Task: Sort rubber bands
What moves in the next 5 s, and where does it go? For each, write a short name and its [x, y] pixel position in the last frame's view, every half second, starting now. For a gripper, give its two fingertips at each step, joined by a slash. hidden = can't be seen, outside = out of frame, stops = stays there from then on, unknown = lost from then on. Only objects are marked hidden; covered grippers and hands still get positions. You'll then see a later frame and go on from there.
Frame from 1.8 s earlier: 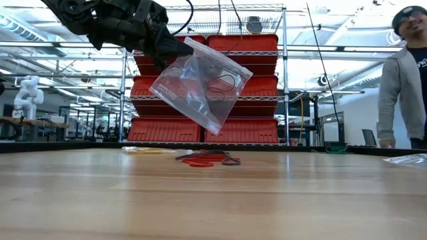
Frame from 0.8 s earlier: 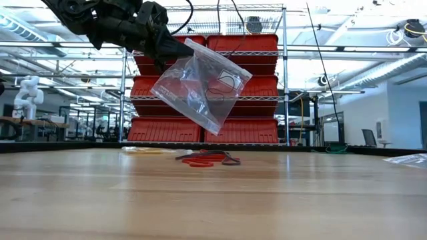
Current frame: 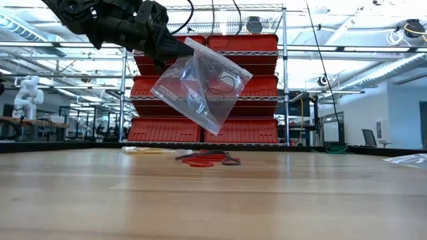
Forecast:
long thin black rubber band: [226, 21] [220, 15] [223, 21] [223, 21] [224, 20] [224, 22] [221, 28] [225, 20] stops

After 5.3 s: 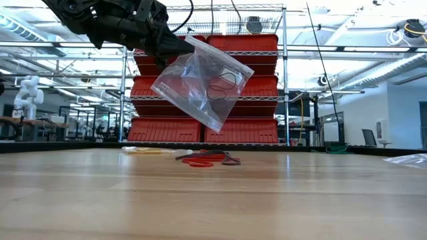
clear zip bag: [203, 81] [203, 81] [203, 81] [203, 81] [203, 81] [203, 81] [203, 81] [203, 81] [203, 81] [199, 82] [193, 80]
thin black rubber band: [222, 86] [222, 86] [222, 86] [222, 86] [222, 86] [222, 86] [222, 86] [221, 86] [220, 86] [217, 87] [209, 87]
long thin black rubber band: [226, 18] [226, 22] [224, 19] [223, 18] [224, 17] [225, 19] [225, 21] [222, 32] [217, 45] [218, 59] [211, 59]
robot's right gripper: outside outside outside outside outside outside outside [217, 3]/[217, 3] [217, 31]/[217, 31] [211, 51]/[211, 51] [200, 61]/[201, 63]

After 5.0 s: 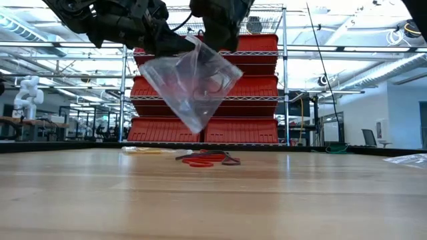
clear zip bag: [193, 80] [209, 77] [207, 80] [205, 82] [204, 83] [204, 83] [204, 82] [206, 79] [207, 77] [207, 76] [217, 75]
thin black rubber band: [209, 87] [224, 84] [218, 96] [216, 101] [215, 102] [214, 102] [216, 101] [218, 96] [219, 93] [218, 92] [222, 97]
long thin black rubber band: [211, 59] [219, 44] [226, 65] [227, 74] [223, 75] [220, 75] [220, 74] [222, 71] [223, 73] [222, 81] [223, 92]
robot's left gripper: [194, 47]/[194, 47] [194, 48]/[194, 48] [194, 49]/[194, 49] [194, 49]/[194, 49] [194, 50]/[194, 50] [194, 50]/[194, 50] [194, 50]/[194, 50] [197, 46]/[197, 46] [197, 46]/[197, 46] [197, 45]/[197, 45] [204, 51]/[204, 51]
robot's right gripper: [200, 61]/[201, 63] [210, 33]/[214, 44] [239, 23]/[242, 31] [270, 58]/[270, 58] [249, 62]/[251, 67] [247, 64]/[248, 66] [235, 35]/[235, 35] [259, 55]/[260, 58] [250, 75]/[254, 79] [243, 64]/[243, 64] [244, 57]/[244, 57]

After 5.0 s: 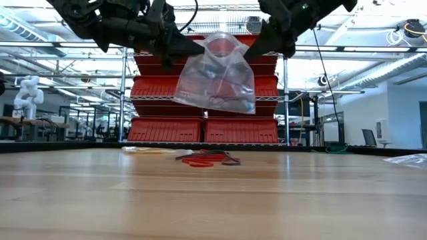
clear zip bag: [217, 75] [202, 78] [199, 79] [199, 80] [199, 81] [198, 81] [198, 83] [207, 84] [205, 83] [203, 83] [200, 82]
thin black rubber band: [222, 97] [207, 101] [204, 101] [203, 102] [201, 104] [201, 105] [199, 106] [209, 107] [207, 107] [205, 106] [202, 105]
long thin black rubber band: [223, 92] [207, 98] [204, 98] [203, 99] [201, 100] [201, 101] [199, 102] [209, 103] [207, 103] [205, 102] [203, 101]
thick black rubber band: [211, 157] [211, 157] [211, 157] [210, 157] [210, 152] [225, 122] [240, 53] [234, 55] [227, 60] [220, 65] [212, 70]
robot's left gripper: [204, 51]/[204, 51] [191, 48]/[191, 48] [189, 50]/[189, 50] [188, 51]/[188, 51] [188, 53]/[188, 53] [188, 54]/[188, 54] [188, 54]/[188, 54] [195, 54]/[195, 54] [197, 54]/[197, 54] [197, 52]/[197, 52] [198, 50]/[198, 50]
robot's right gripper: [244, 57]/[244, 57] [255, 57]/[258, 64] [247, 94]/[253, 103] [220, 149]/[234, 155] [225, 161]/[229, 162] [225, 110]/[225, 110] [235, 40]/[235, 40] [230, 42]/[230, 42] [219, 46]/[219, 46] [213, 57]/[213, 57] [207, 62]/[209, 65]

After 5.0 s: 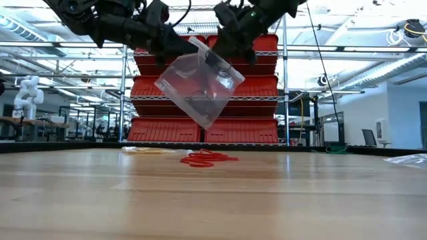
clear zip bag: [200, 82] [203, 79] [206, 77] [209, 75] stops
thin black rubber band: [202, 105] [209, 103] [216, 100] [221, 99] stops
long thin black rubber band: [203, 101] [209, 99] [216, 96] [220, 95] stops
thick black rubber band: [212, 70] [215, 59] [218, 48] [226, 35] [231, 30] [231, 30] [229, 34] [226, 39] [229, 36] [232, 33] [234, 32]
robot's left gripper: [198, 50]/[198, 50] [199, 44]/[199, 44] [200, 40]/[200, 40] stops
robot's right gripper: [207, 62]/[209, 65] [218, 48]/[221, 54] [218, 40]/[219, 43] [224, 23]/[224, 23] [227, 15]/[227, 15] [230, 17]/[230, 17] [231, 21]/[231, 21] [223, 30]/[223, 30] [228, 21]/[228, 21] [230, 21]/[230, 21] [232, 18]/[232, 18]

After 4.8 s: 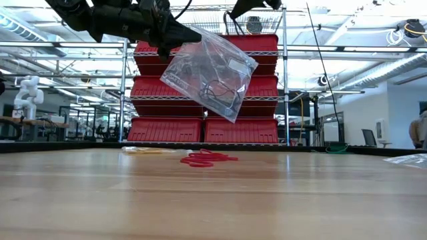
clear zip bag: [210, 73] [210, 73] [208, 73] [206, 74] [208, 73] [204, 73] [197, 73] [202, 72] [203, 91] [206, 117] [222, 127]
thin black rubber band: [221, 97] [221, 97] [217, 97] [213, 98] [216, 97] [211, 97] [201, 96] [206, 95] [207, 114] [206, 137] [219, 146]
long thin black rubber band: [220, 92] [220, 92] [216, 93] [213, 93] [216, 93] [211, 92] [202, 91] [207, 90] [207, 109] [207, 132] [222, 141]
thick black rubber band: [234, 31] [231, 37] [225, 46] [222, 50] [220, 49] [217, 53] [213, 60] [216, 69] [210, 97] [207, 130] [221, 144]
robot's left gripper: [201, 38]/[201, 38] [201, 38]/[201, 38] [201, 38]/[201, 38] [201, 37]/[201, 37] [201, 37]/[201, 37] [201, 37]/[201, 37] [201, 37]/[201, 37] [201, 37]/[201, 37] [197, 56]/[197, 56] [202, 90]/[202, 90] [225, 103]/[226, 102]
robot's right gripper: [231, 17]/[231, 17] [234, 21]/[234, 21] [223, 34]/[223, 34] [222, 39]/[222, 39] [218, 35]/[218, 35] [216, 31]/[216, 31] [218, 37]/[218, 37] [213, 41]/[214, 44] [252, 47]/[253, 51] [275, 102]/[275, 102] [265, 108]/[265, 109]

